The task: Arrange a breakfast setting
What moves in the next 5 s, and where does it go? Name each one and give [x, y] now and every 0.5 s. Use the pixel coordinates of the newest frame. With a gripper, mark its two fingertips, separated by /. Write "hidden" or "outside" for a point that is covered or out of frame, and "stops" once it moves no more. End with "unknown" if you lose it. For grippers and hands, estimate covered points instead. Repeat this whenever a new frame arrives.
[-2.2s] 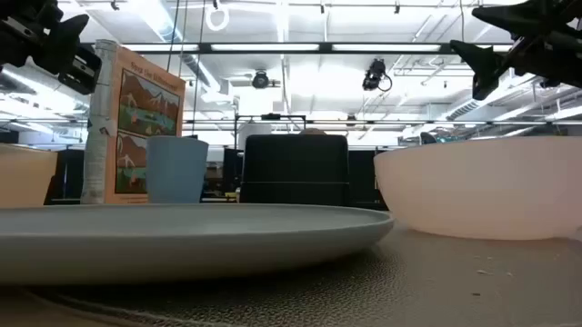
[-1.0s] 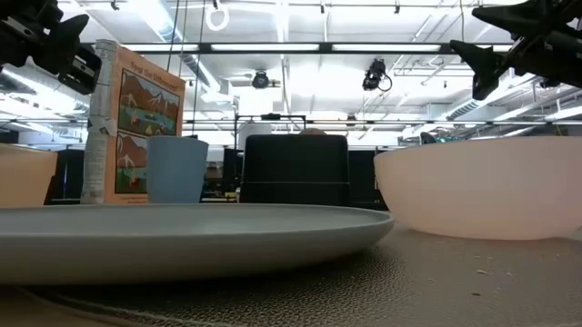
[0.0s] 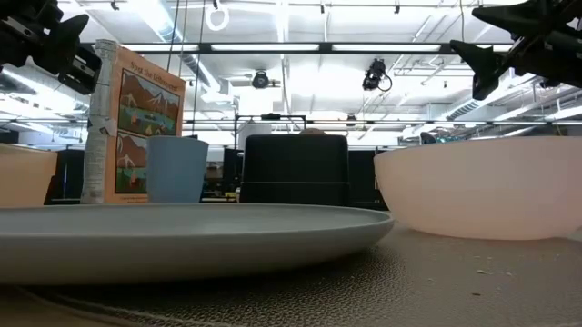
robot's left gripper: [86, 21]/outside [86, 21]/outside [86, 14]/outside [99, 1]/outside [106, 8]/outside [111, 15]/outside [114, 17]/outside [114, 16]/outside [127, 13]/outside [144, 5]/outside outside
robot's right gripper: [471, 16]/[449, 46] [471, 16]/[449, 46] [471, 16]/[449, 46] [470, 8]/[450, 39] outside/[454, 28] outside/[458, 20] [462, 13]/[448, 41] [463, 11]/[449, 39] [461, 13]/[451, 40] [458, 19]/[447, 45] [454, 28]/[445, 52]

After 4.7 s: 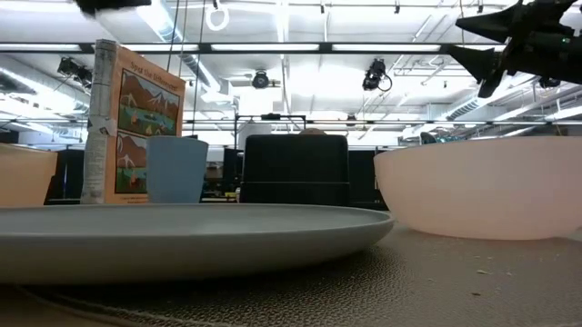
robot's left gripper: outside outside outside [117, 18]/[133, 15] [110, 40]/[123, 40] [104, 44]/[116, 40] [88, 51]/[97, 45] [95, 46]/[103, 41] [94, 60]/[99, 54] [93, 90]/[106, 90] [114, 89]/[134, 90]
robot's right gripper: [455, 25]/[445, 50] [454, 28]/[445, 51] [454, 29]/[445, 51] [453, 30]/[444, 52] [452, 32]/[444, 54] stops

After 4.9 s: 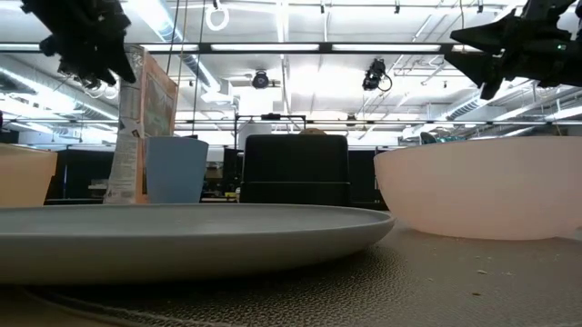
orange cereal box: [142, 133] [141, 133] [140, 133] [140, 133] [136, 133] [134, 133] [133, 133] [131, 133] [130, 133] [136, 133] [146, 129]
robot's left gripper: [116, 84]/[135, 83] [113, 109]/[136, 111] [114, 121]/[139, 123] [118, 115]/[145, 116] [113, 118]/[141, 124] [121, 118]/[142, 124] [108, 136]/[128, 141] [108, 149]/[126, 154] [113, 150]/[127, 155] [114, 151]/[125, 155] [128, 148]/[131, 149]

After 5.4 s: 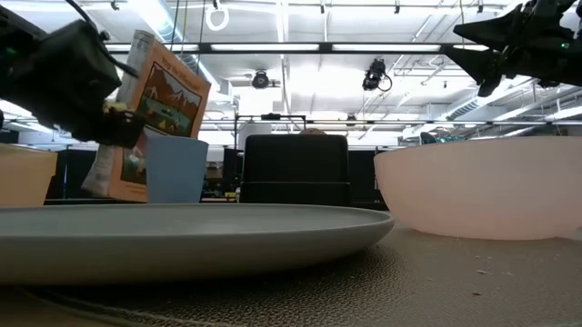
orange cereal box: [147, 124] [170, 88] [193, 52] [223, 23] [257, 12] [287, 29] [308, 34] [321, 45] [326, 60] [335, 68] [347, 74]
robot's left gripper: [131, 138]/[131, 138] [142, 119]/[143, 119] [162, 73]/[162, 73] [180, 35]/[180, 35] [209, 21]/[209, 21] [229, 37]/[229, 37] [243, 11]/[243, 11] [252, 16]/[252, 16] [252, 36]/[252, 36] [262, 41]/[262, 41] [278, 40]/[278, 40]
robot's right gripper: [453, 32]/[444, 53] [452, 33]/[444, 54] [448, 49]/[440, 70] [444, 76]/[436, 98] [435, 92]/[435, 109] [455, 83]/[458, 99] [471, 93]/[474, 111] [468, 92]/[473, 109] [444, 75]/[449, 91] [439, 85]/[445, 99] [436, 83]/[441, 97]

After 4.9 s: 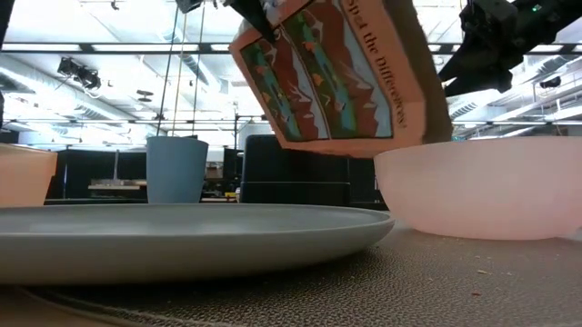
orange cereal box: [345, 74] [356, 74] [363, 69] [371, 56] [378, 47] [379, 42] [373, 45] [377, 47] [374, 47] [379, 45] [370, 48]
brown cereal: hidden hidden hidden hidden hidden hidden [453, 138] [466, 188] [468, 196] [473, 200] [473, 207]
robot's left gripper: [273, 41]/[273, 41] [284, 36]/[284, 36] [289, 27]/[289, 27] [296, 7]/[296, 7] outside outside outside [294, 0]/[294, 0] stops

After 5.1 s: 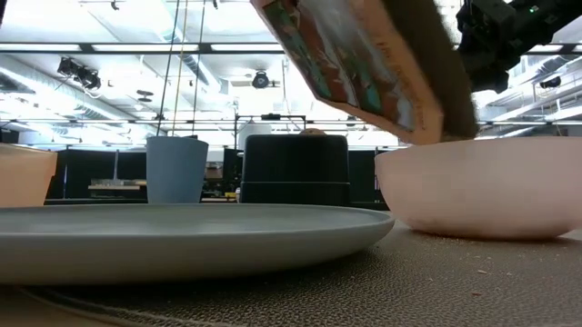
orange cereal box: [368, 48] [374, 47] [367, 48] [366, 45] [363, 45] [360, 58] [355, 59] [352, 48] [348, 36] [349, 21] [346, 4]
brown cereal: [473, 209] [473, 211] [474, 215] [473, 211] [475, 213] [482, 221] stops
robot's left gripper: [292, 1]/[292, 1] [292, 1]/[292, 1] [290, 2]/[290, 2] outside [286, 1]/[286, 1] [279, 20]/[279, 20] [270, 30]/[270, 30] [268, 21]/[268, 21] [270, 13]/[270, 13] [275, 8]/[275, 8] outside
robot's right gripper: [434, 84]/[439, 97] [434, 83]/[439, 97] [434, 84]/[439, 97] [434, 84]/[439, 97] [434, 84]/[439, 97] [435, 84]/[439, 98] [435, 83]/[439, 97] [434, 83]/[439, 97] [432, 82]/[438, 95] [435, 66]/[442, 79] [443, 55]/[450, 69]

